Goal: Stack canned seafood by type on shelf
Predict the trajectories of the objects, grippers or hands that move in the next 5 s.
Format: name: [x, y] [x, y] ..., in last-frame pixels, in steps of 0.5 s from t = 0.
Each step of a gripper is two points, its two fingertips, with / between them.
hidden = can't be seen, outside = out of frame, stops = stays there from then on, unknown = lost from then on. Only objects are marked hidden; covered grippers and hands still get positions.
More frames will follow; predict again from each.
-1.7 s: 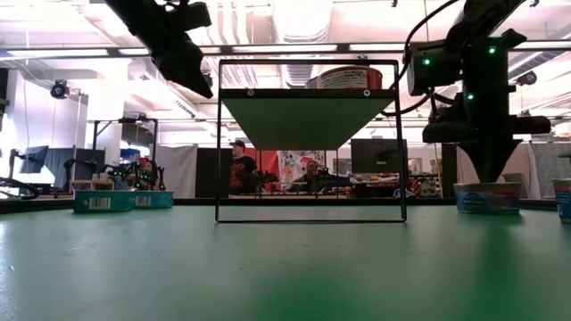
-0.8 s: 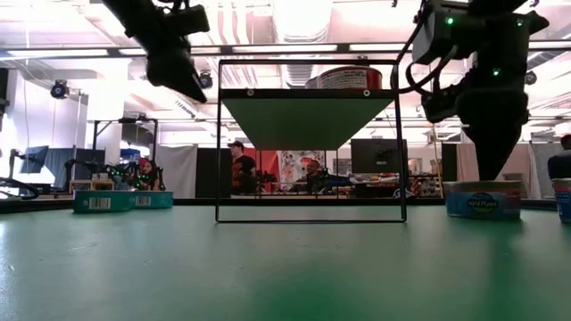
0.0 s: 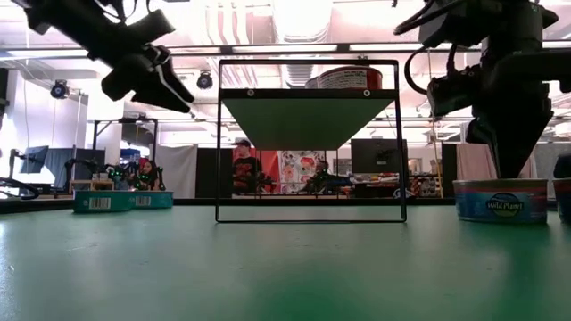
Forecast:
blue Wild Planet salmon can: [501, 201] [519, 202] [531, 203] [533, 203] [533, 203] [528, 204] [523, 204] stops
robot's left gripper: [193, 100]/[189, 110] [186, 87]/[183, 94] [187, 86]/[185, 93] [187, 86]/[185, 93] [187, 86]/[186, 92] [187, 86]/[186, 91] [187, 86]/[186, 91] [187, 86]/[186, 91] [188, 86]/[186, 90] [200, 60]/[199, 50] [214, 31]/[214, 23]
robot's right gripper: [513, 183]/[513, 183] [535, 173]/[535, 173] [523, 173]/[523, 173] [502, 111]/[502, 111] [525, 169]/[525, 169] [514, 174]/[514, 175] [483, 153]/[483, 153] [521, 160]/[521, 160] [534, 166]/[534, 166] [541, 171]/[541, 171] [503, 164]/[503, 164]

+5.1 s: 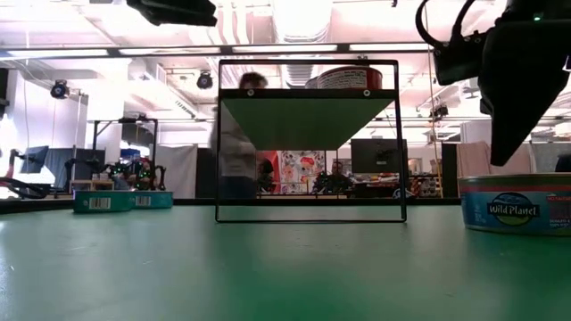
blue Wild Planet salmon can: [522, 204] [522, 204] [522, 204] [522, 204] [522, 204] [522, 204] [509, 204] [460, 205] [441, 205] [437, 205] [401, 207]
robot's left gripper: [216, 23]/[215, 13] [217, 37]/[213, 20] [250, 38]/[252, 26] [266, 17]/[274, 7] [261, 24]/[271, 11] [258, 22]/[270, 4] [257, 24]/[268, 6] [256, 25]/[266, 3] [255, 28]/[264, 2] [257, 24]/outside [247, 8]/outside
robot's right gripper: [500, 162]/[500, 162] [507, 156]/[507, 156] [542, 144]/[542, 146] [520, 146]/[513, 151] [547, 148]/[524, 155] [557, 161]/[556, 161] [554, 188]/[553, 188] [508, 187]/[507, 187] [457, 166]/[457, 166] [450, 175]/[450, 175] [435, 194]/[435, 194]

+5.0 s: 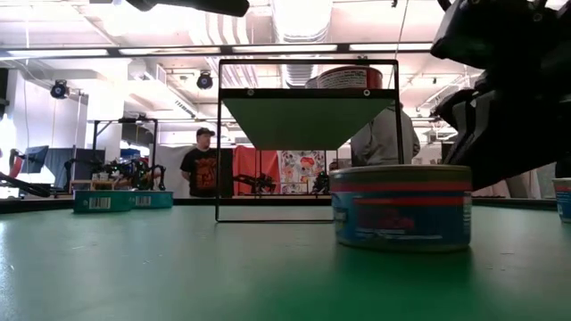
blue Wild Planet salmon can: [401, 207] [374, 210] [374, 210] [374, 210] [374, 210] [374, 210] [374, 210] [367, 205] [360, 201] [359, 202] [354, 200]
robot's left gripper: [247, 8]/outside [224, 11]/outside [216, 56]/[213, 51] [249, 121]/[249, 121] [246, 126]/[246, 126] [316, 75]/[316, 75] [343, 129]/[343, 129] [336, 166]/[336, 166] [326, 173]/[326, 173] [323, 173]/[323, 173] [319, 172]/[319, 172]
robot's right gripper: [435, 194]/[435, 194] [430, 155]/[429, 155] [463, 123]/[463, 123] [482, 123]/[480, 127] [485, 114]/[473, 136] [472, 142]/[464, 169] [445, 139]/[443, 167] [412, 142]/[419, 182] [395, 125]/[406, 176] [390, 134]/[400, 188] [374, 143]/[379, 215]

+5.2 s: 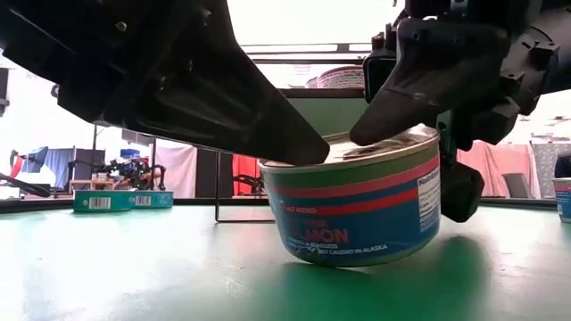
blue Wild Planet salmon can: [352, 198] [374, 192] [416, 145] [462, 72] [489, 29] hidden hidden [360, 1] [339, 0] [321, 22] [324, 48]
robot's left gripper: [320, 171]/[320, 171] [332, 152]/[332, 152] [345, 103]/[345, 103] [320, 2]/[320, 2] outside outside [216, 24]/[216, 24] [225, 12]/[225, 12] [223, 9]/[223, 9] [210, 19]/[210, 19] [199, 35]/[199, 35]
robot's right gripper: [364, 132]/[369, 197] [366, 136]/[370, 184] [399, 110]/[397, 160] [451, 76]/[440, 126] outside/[459, 0] outside outside outside/[365, 10] outside/[346, 6] [319, 7]/[321, 26] [327, 42]/[329, 58]

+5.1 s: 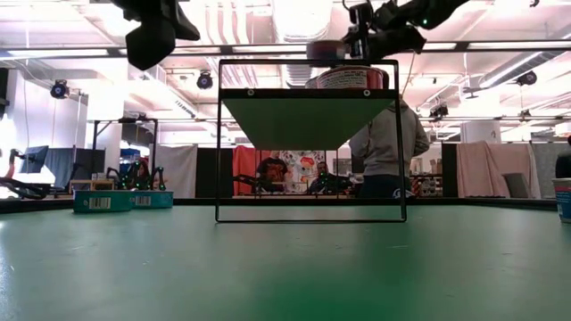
blue Wild Planet salmon can: [326, 54] [326, 59] [324, 65] [318, 78] [317, 82] [318, 84] [318, 85] [318, 87] stops
robot's left gripper: [199, 37]/[199, 37] [202, 49]/[202, 49] [212, 44]/[212, 44] [209, 47]/[209, 47] [205, 47]/[205, 47] stops
robot's right gripper: [328, 47]/[330, 63] [330, 54]/[333, 69] [329, 58]/[332, 72] [320, 74]/[324, 88] [321, 78]/[327, 92] [322, 81]/[328, 94] [322, 82]/[328, 95] [321, 81]/[328, 96] [322, 82]/[329, 97] [320, 79]/[329, 100] [317, 79]/[329, 103]

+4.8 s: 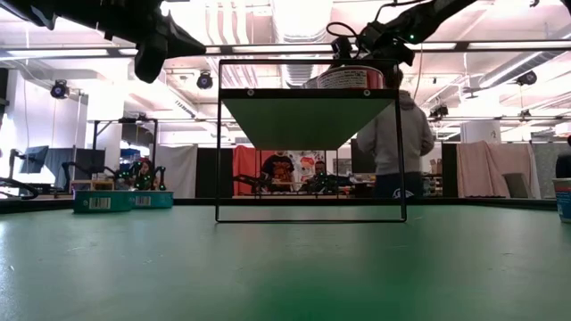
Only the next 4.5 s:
robot's left gripper: [205, 50]/[205, 50] [205, 50]/[205, 50] [205, 51]/[205, 51] [205, 51]/[205, 51] [205, 51]/[205, 51] [205, 51]/[205, 51] [205, 51]/[205, 51] [210, 44]/[210, 44] [235, 44]/[235, 44] [275, 85]/[275, 85]
robot's right gripper: [318, 80]/[329, 103] [314, 78]/[326, 102] [315, 78]/[327, 102] [313, 75]/[324, 99] [310, 78]/[321, 100] [316, 80]/[329, 99] [321, 63]/[334, 77] [330, 56]/[345, 62] [334, 52]/[350, 56] [340, 60]/[356, 64]

